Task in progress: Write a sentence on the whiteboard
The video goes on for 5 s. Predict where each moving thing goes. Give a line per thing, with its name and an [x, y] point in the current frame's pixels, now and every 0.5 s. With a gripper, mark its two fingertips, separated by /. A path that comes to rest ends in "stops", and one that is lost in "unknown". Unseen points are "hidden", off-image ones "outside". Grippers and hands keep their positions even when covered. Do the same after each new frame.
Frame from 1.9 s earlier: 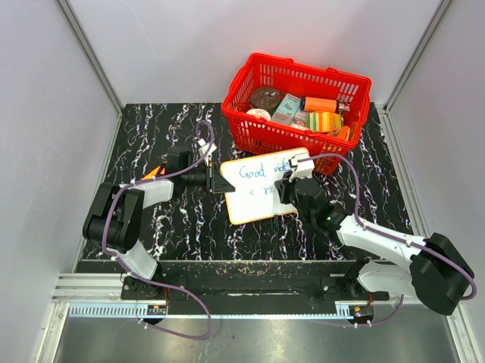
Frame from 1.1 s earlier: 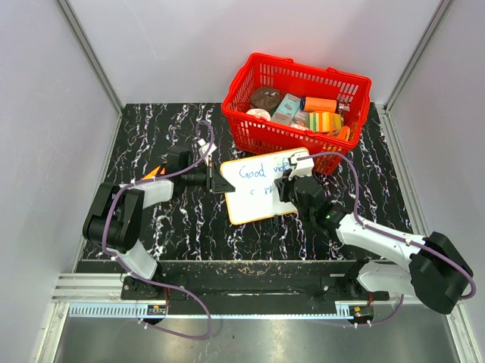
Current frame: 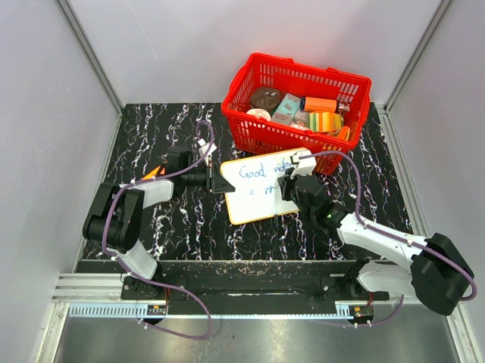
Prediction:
marker pen: [285, 183] [287, 181] [294, 177] [295, 176] [292, 179] [289, 182] [289, 182] [289, 184] [290, 186] [289, 182] [291, 177]
robot's right gripper: [282, 178]/[282, 178] [285, 175]/[285, 174] [293, 169]/[293, 169] [291, 172]/[291, 172] [284, 177]/[284, 177] [286, 177]/[286, 177] [285, 177]/[285, 177] [285, 180]/[285, 180] [287, 182]/[288, 182] [286, 176]/[287, 176] [287, 172]/[288, 172]

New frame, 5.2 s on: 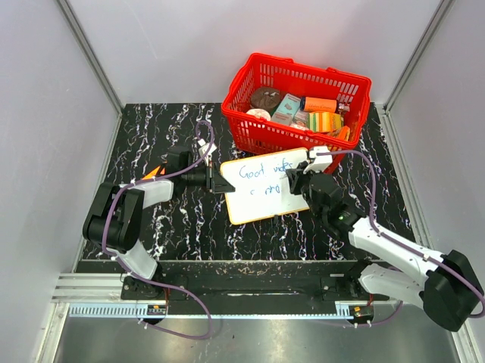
robot's right gripper: [290, 170]/[290, 170] [289, 175]/[289, 175] [289, 176]/[289, 176] [290, 179]/[290, 179] [290, 180]/[291, 180] [290, 177]/[290, 177] [291, 175]/[291, 175] [290, 176]/[291, 176] [291, 179]/[291, 179] [292, 180]/[293, 180] [293, 175]/[293, 175]

